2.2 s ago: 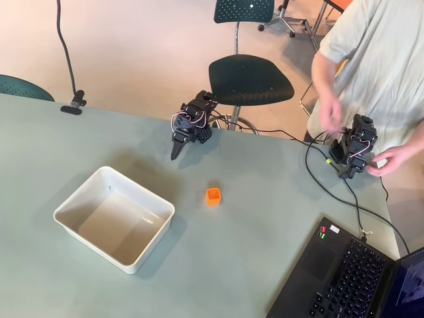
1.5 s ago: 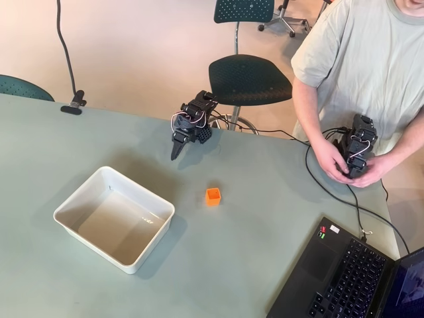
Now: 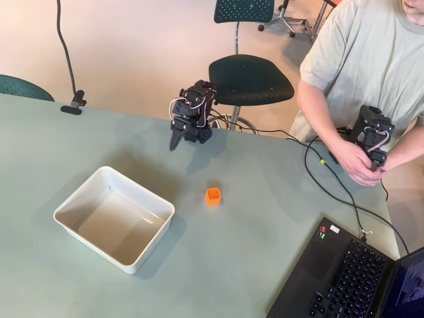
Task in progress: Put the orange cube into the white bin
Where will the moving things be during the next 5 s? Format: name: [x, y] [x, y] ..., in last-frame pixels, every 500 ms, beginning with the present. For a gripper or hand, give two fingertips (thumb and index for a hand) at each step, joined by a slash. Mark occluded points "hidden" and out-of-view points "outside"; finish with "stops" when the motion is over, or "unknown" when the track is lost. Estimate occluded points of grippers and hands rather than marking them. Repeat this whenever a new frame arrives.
black robot gripper: [170, 150]/[172, 150] [188, 163]/[188, 160] [206, 175]/[204, 171] [218, 185]/[214, 179] [220, 191]/[216, 184] [219, 197]/[215, 189] [218, 203]/[215, 193] [217, 206]/[214, 195] [215, 204]/[214, 195] stops
hand on the left: [371, 166]/[381, 178] [388, 178]/[396, 188] [404, 190]/[411, 198] [414, 199]/[421, 206] [412, 203]/[423, 211] [408, 210]/[417, 218] [404, 217]/[411, 226] [402, 219]/[409, 228] [401, 219]/[408, 228] stops
hand on the right: [380, 167]/[372, 174] [385, 170]/[377, 177] [390, 173]/[381, 179] [391, 176]/[381, 181] [384, 180]/[374, 182] [381, 185]/[371, 187] [379, 190]/[369, 192] stops

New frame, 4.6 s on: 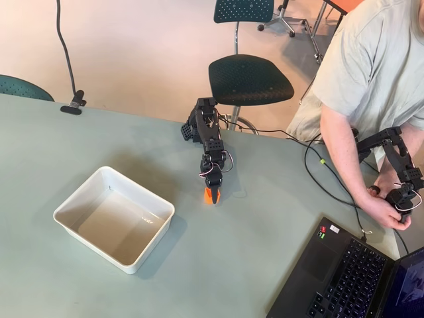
orange cube: [212, 195] [211, 194] [210, 192] [212, 191] [214, 190] [195, 182] [127, 185] [117, 218] [109, 239] stops
black robot gripper: [215, 203]/[213, 195] [214, 202]/[213, 194] [213, 200]/[213, 194] [215, 199]/[214, 193] [217, 198]/[216, 192] [196, 187]/[196, 183] [121, 187]/[126, 187] [115, 196]/[123, 198] [116, 187]/[124, 194] [134, 154]/[143, 161] [157, 132]/[167, 135]
hand on the left: [401, 219]/[407, 227] [400, 218]/[405, 225] [401, 215]/[406, 224] [410, 209]/[413, 219] [418, 203]/[420, 214] [411, 191]/[421, 202] [364, 199]/[383, 217] [357, 207]/[375, 227] [373, 196]/[383, 214] [393, 158]/[397, 173] [379, 145]/[389, 161]
hand on the right: [378, 192]/[368, 193] [380, 192]/[369, 193] [383, 191]/[373, 192] [393, 187]/[383, 189] [404, 182]/[394, 187] [409, 182]/[398, 188] [365, 213]/[337, 228] [364, 218]/[340, 229] [374, 203]/[353, 213] [390, 166]/[371, 178] [386, 156]/[370, 166]

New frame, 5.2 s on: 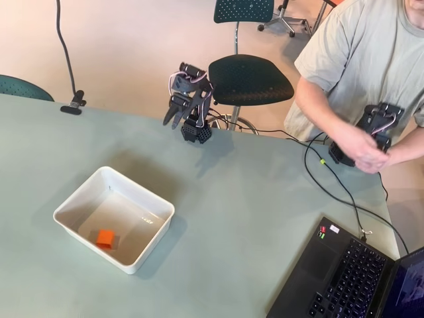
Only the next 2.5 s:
black robot gripper: [164, 125]/[173, 129] [162, 156]/[170, 159] [174, 163]/[177, 166] [177, 165]/[179, 165] stops
hand on the left: [378, 146]/[387, 160] [361, 168]/[374, 179] [363, 175]/[374, 185] [362, 175]/[370, 185] [359, 176]/[367, 187] [357, 177]/[365, 187]
hand on the right: [384, 155]/[368, 165] [372, 172]/[357, 185] [374, 176]/[367, 188] [372, 175]/[374, 185] [371, 173]/[372, 185] [370, 172]/[371, 185]

